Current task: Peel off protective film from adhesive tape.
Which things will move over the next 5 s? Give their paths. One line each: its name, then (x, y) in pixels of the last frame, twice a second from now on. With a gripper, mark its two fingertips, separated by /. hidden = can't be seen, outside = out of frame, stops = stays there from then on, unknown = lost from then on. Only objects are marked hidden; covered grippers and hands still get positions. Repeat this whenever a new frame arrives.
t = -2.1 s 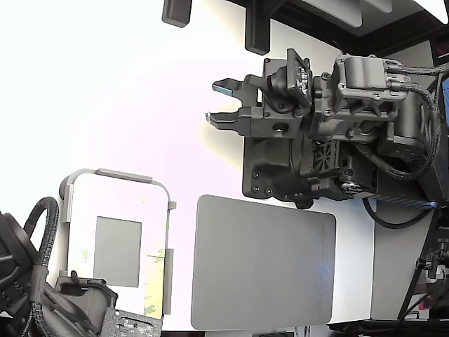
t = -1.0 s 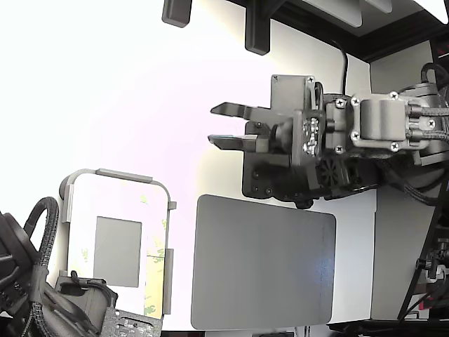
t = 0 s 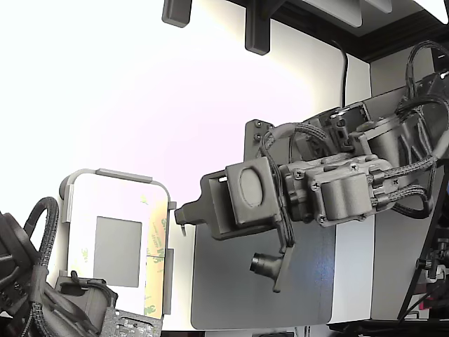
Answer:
right gripper: (175, 214)/(181, 223) (156, 243)/(163, 249) (143, 266)/(149, 270) (136, 280)/(142, 283) (130, 285)/(135, 287) (126, 289)/(131, 291) (125, 294)/(129, 295) stops

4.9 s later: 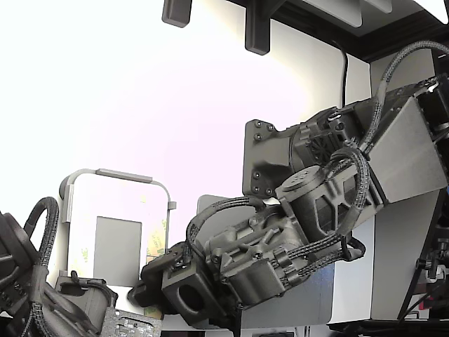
right gripper: (128, 296)/(131, 296) (127, 294)/(130, 295) (128, 293)/(131, 294) (129, 293)/(132, 294) (130, 294)/(133, 296) (131, 298)/(133, 299) (132, 303)/(134, 304) (132, 306)/(134, 307) (132, 309)/(134, 310) (131, 311)/(133, 312) (132, 313)/(134, 314)

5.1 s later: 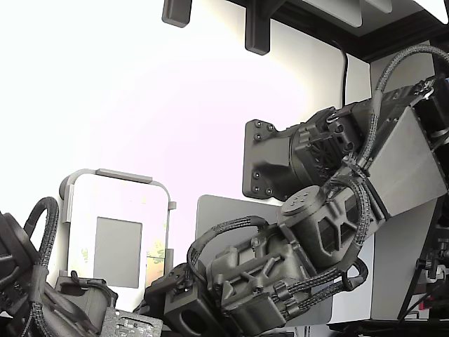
right gripper: (132, 313)/(134, 315) (133, 313)/(135, 315) (134, 315)/(137, 316) (136, 316)/(138, 317) (136, 314)/(138, 315) (133, 312)/(135, 313) (133, 310)/(135, 311) (134, 308)/(136, 309) (135, 306)/(137, 308) stops

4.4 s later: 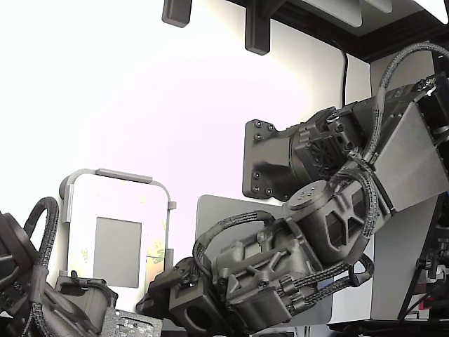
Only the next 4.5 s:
right gripper: (136, 307)/(138, 308) (137, 305)/(139, 306) (139, 303)/(141, 304) (137, 302)/(139, 304) (133, 300)/(135, 301) (136, 283)/(139, 287) (163, 218)/(168, 231) (191, 153)/(197, 176) (201, 103)/(200, 132) (209, 84)/(205, 115)

